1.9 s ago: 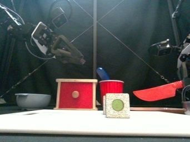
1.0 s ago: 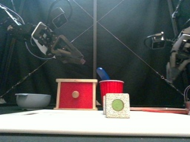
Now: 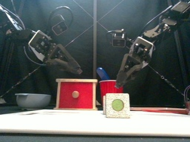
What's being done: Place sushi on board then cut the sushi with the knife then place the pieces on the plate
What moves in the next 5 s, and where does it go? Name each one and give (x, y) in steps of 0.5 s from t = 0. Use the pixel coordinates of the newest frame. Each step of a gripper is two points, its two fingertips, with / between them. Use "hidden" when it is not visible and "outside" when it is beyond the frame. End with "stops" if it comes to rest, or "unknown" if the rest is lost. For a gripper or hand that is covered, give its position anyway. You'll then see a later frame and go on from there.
sushi piece with red centre: hidden hidden hidden hidden hidden hidden hidden (138, 88) (138, 102) (138, 105) (138, 105)
robot's left gripper: (76, 66)/(72, 60) (75, 67)/(71, 62) (74, 68)/(70, 63) (74, 68)/(70, 63) (73, 69)/(69, 65) stops
robot's right gripper: (119, 74)/(118, 81) (109, 85)/(109, 90) (108, 88)/(109, 93) (108, 88)/(109, 93) (107, 87)/(108, 92) (109, 94)/(110, 97) (120, 83)/(119, 87) (135, 80)/(135, 84) (135, 95)/(136, 97) (131, 84)/(133, 88) (120, 70)/(120, 79)

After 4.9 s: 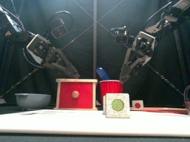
sushi piece with green centre: hidden hidden hidden hidden (137, 84) (151, 96) (156, 105) stops
robot's right gripper: (122, 69)/(121, 77) (114, 76)/(113, 84) (112, 88)/(111, 94) (115, 90)/(114, 94) (134, 77)/(134, 81) (147, 89)/(149, 92) (147, 94)/(150, 97) (134, 68)/(132, 76) (124, 68)/(121, 78) (115, 80)/(112, 89) (111, 92)/(109, 97)

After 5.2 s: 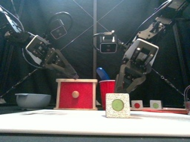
sushi piece with red centre: hidden (138, 86) (142, 96) (140, 105) stops
sushi piece with green centre: (118, 106) (118, 106) (118, 106) (118, 106) (118, 106) (118, 106) (118, 106) (123, 103) (136, 98) (149, 92) (158, 93)
robot's right gripper: (116, 91)/(114, 96) (134, 79)/(135, 83) (139, 91)/(142, 92) (134, 96)/(138, 97) (131, 79)/(132, 85) (128, 58)/(125, 71) (120, 70)/(116, 84) (117, 90)/(113, 98) (126, 84)/(123, 90) (146, 83)/(148, 86) (160, 90)/(163, 92)

